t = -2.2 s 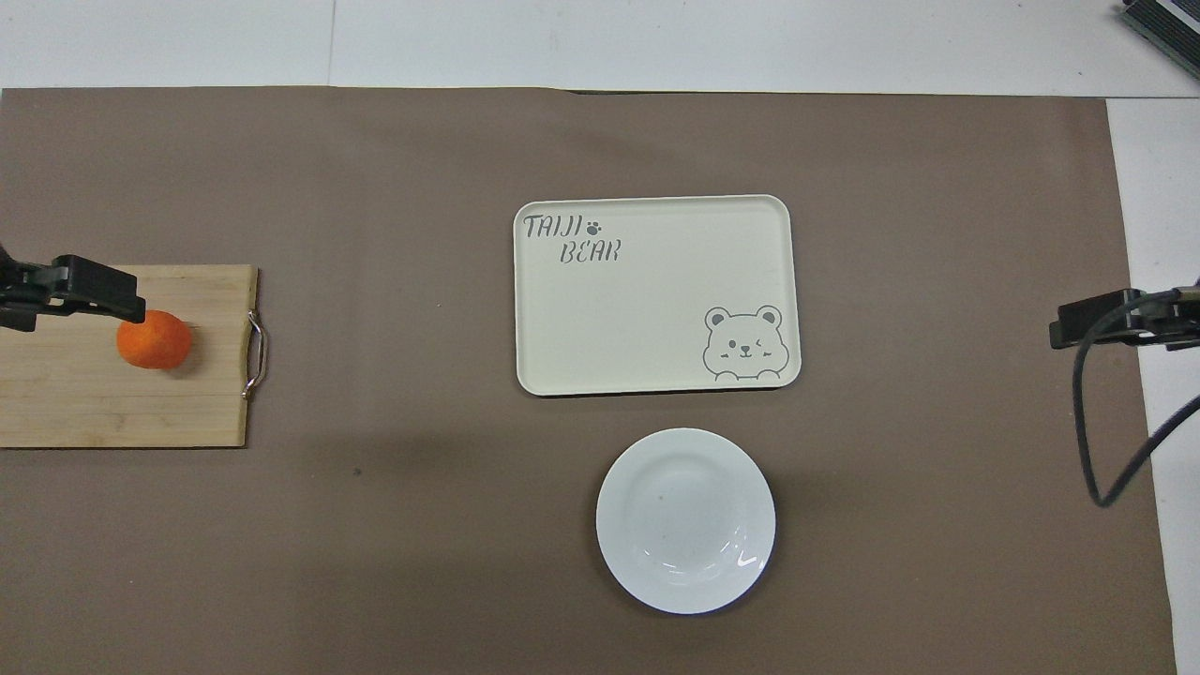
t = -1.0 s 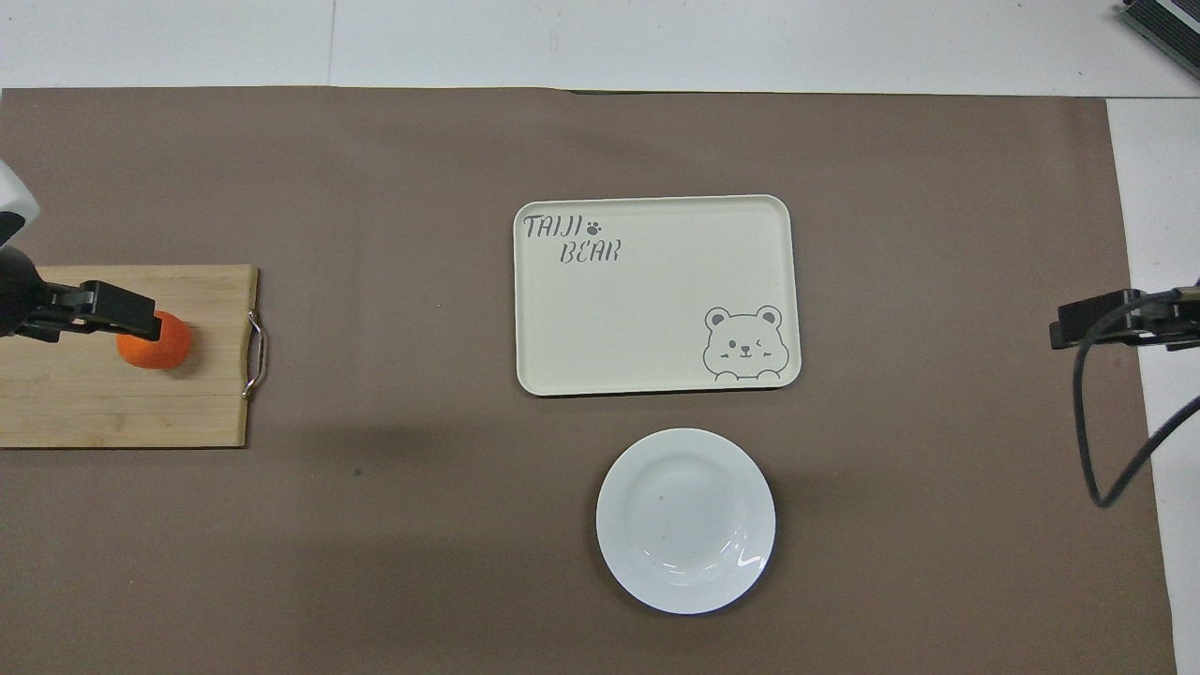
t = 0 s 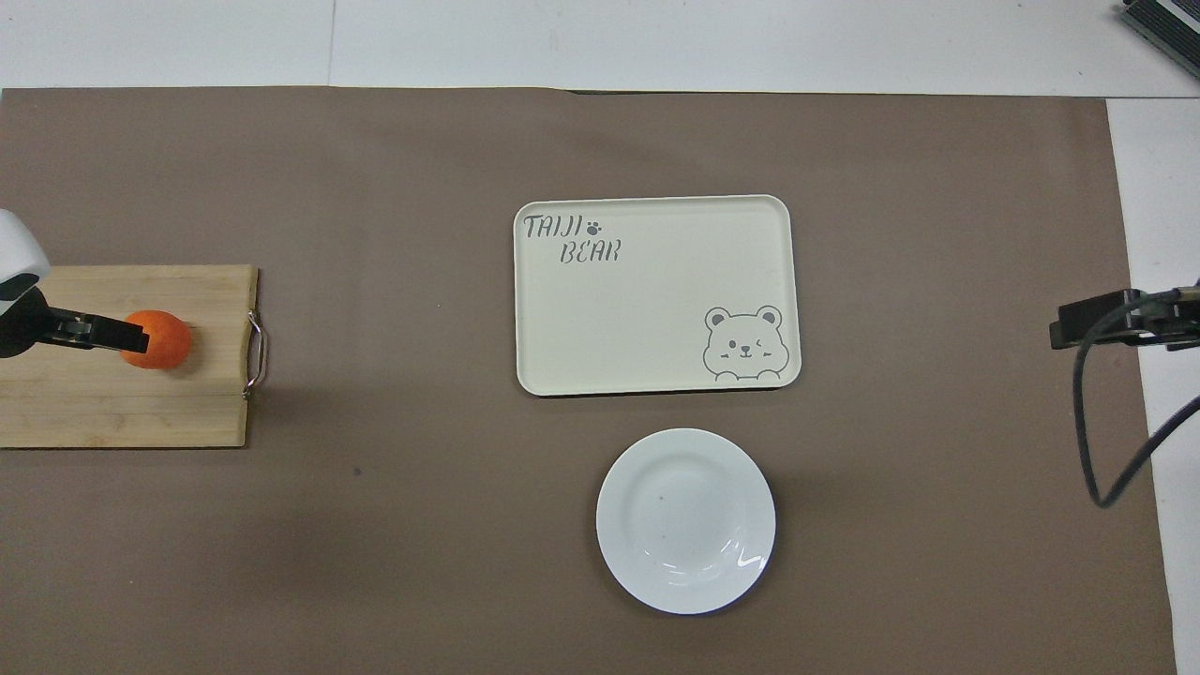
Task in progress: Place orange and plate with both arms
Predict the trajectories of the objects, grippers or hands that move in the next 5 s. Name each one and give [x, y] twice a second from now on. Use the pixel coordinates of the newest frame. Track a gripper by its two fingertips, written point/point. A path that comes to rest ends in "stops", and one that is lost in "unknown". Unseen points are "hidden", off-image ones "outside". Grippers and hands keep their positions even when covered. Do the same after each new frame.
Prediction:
orange: [154, 339] [154, 339] [154, 339] [145, 328] [123, 303] [109, 294] [149, 302] [299, 328] hidden hidden hidden
robot's left gripper: [135, 340]/[56, 332] [161, 336]/[90, 326] [183, 345]/[116, 334] [179, 337]/[125, 326] [158, 308]/[99, 305] [154, 290]/[82, 299] [180, 308]/[100, 314] [341, 334]/[267, 327] [510, 389]/[448, 376] [626, 435]/[568, 429] [681, 475]/[626, 473]

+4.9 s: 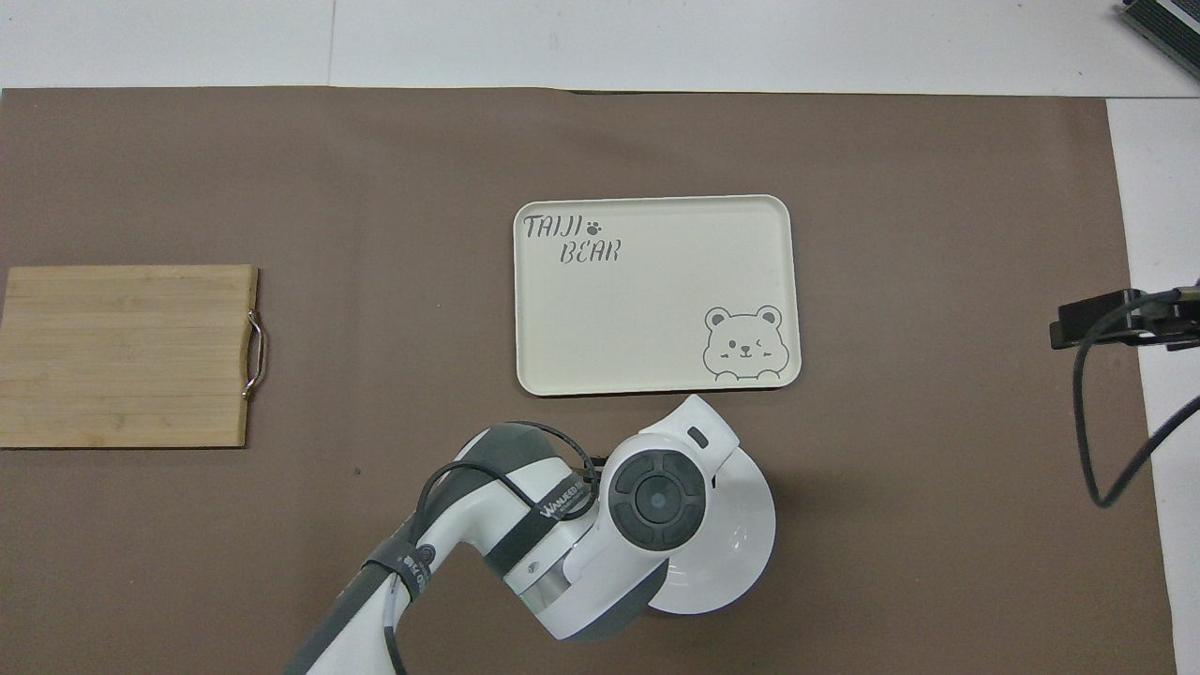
robot's left gripper: [673, 463]/[617, 461] [700, 489]/[634, 491] [693, 455]/[622, 465] [583, 348]/[505, 366] [423, 289]/[339, 300] [276, 267]/[187, 271] [156, 289]/[62, 296] [141, 313]/[41, 323] [130, 307]/[25, 315] stops
robot's right gripper: [1170, 338]/[1062, 336] [1170, 328]/[1062, 325] [1170, 327]/[1062, 324] [1124, 340]/[1029, 332] [969, 370]/[912, 364] [869, 427]/[835, 427] [799, 465]/[776, 470] [769, 492]/[749, 496] [760, 515]/[739, 520] [753, 524]/[733, 529] [735, 530]/[732, 530]

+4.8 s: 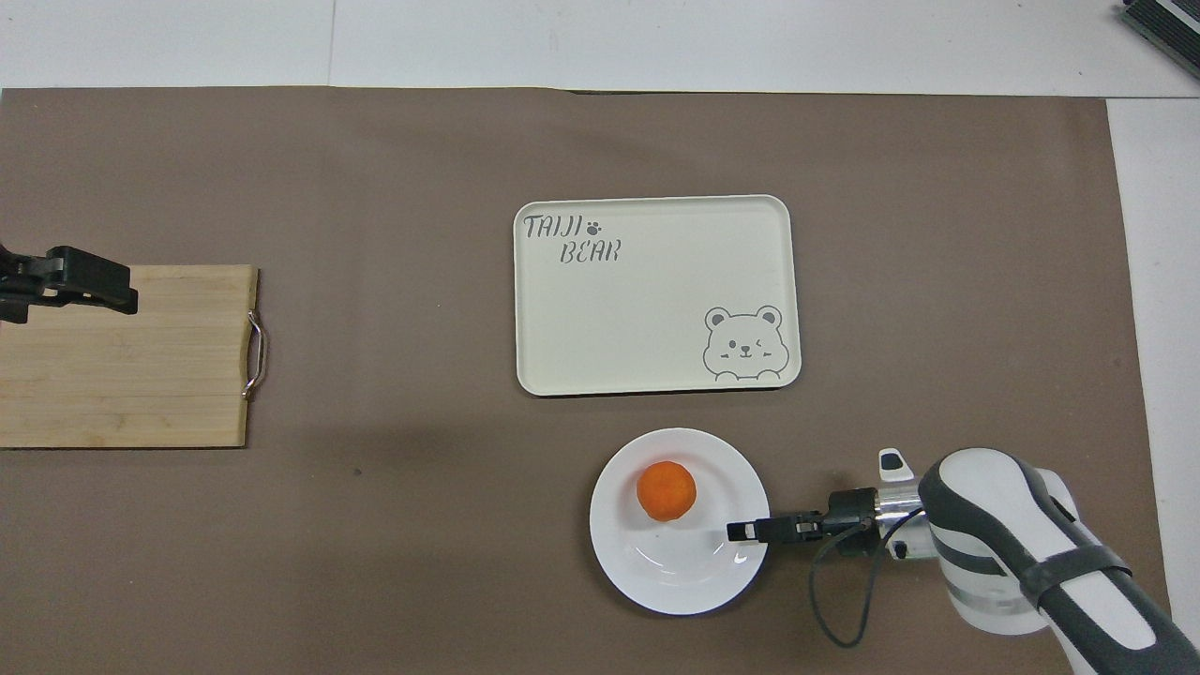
orange: [666, 489] [646, 512] [689, 513] [705, 491] [703, 449] [691, 343] [668, 309] [639, 319] [646, 323] [652, 326] [656, 326]
white round plate: [679, 521] [673, 521] [669, 495] [671, 464] [673, 414] [662, 331] [647, 284] [641, 281] [642, 288] stops
robot's right gripper: [740, 528]/[730, 530] [733, 526]/[731, 526] [729, 508]/[728, 508] [743, 466]/[741, 466] [739, 380]/[738, 380] [718, 315]/[717, 314] [707, 300]/[705, 299] [702, 299]/[701, 298] [703, 308]/[700, 306] [732, 310]/[708, 298] [798, 287]/[753, 278]

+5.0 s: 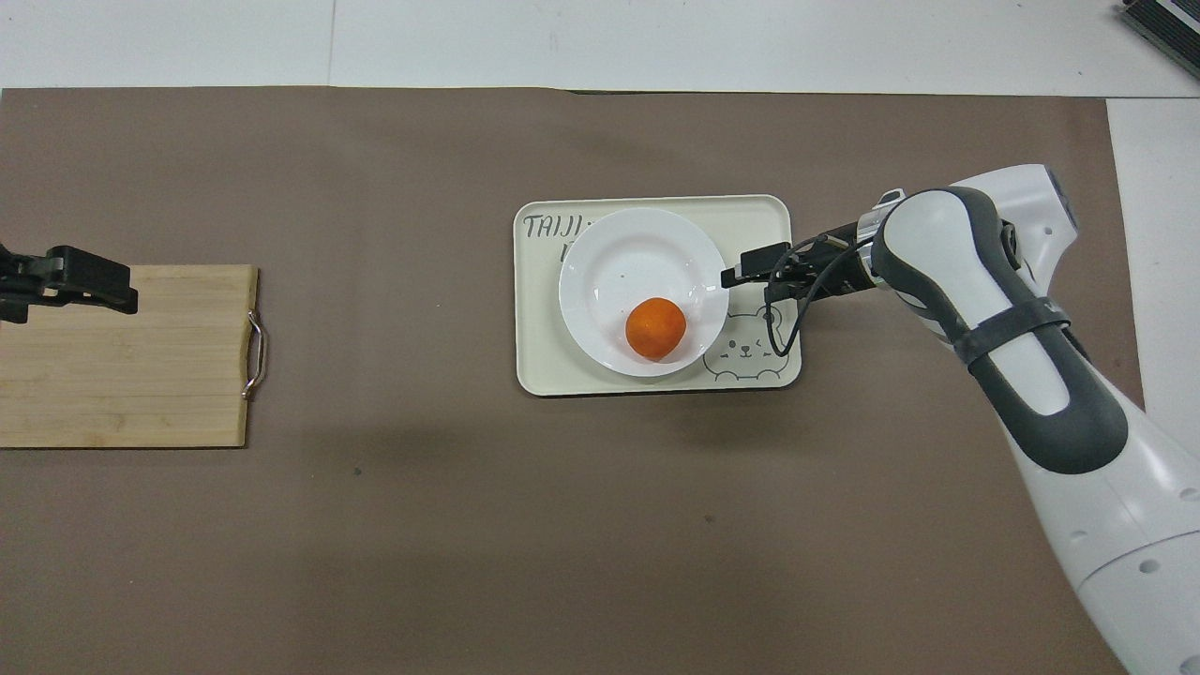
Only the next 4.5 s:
robot's right gripper: [806, 285]/[759, 277] [907, 275]/[840, 274] [1021, 303]/[944, 296] [1120, 313]/[1027, 308] outside/[1102, 332] outside/[1094, 339] [1186, 349]/[1079, 346] [1194, 350]/[1085, 350] stops

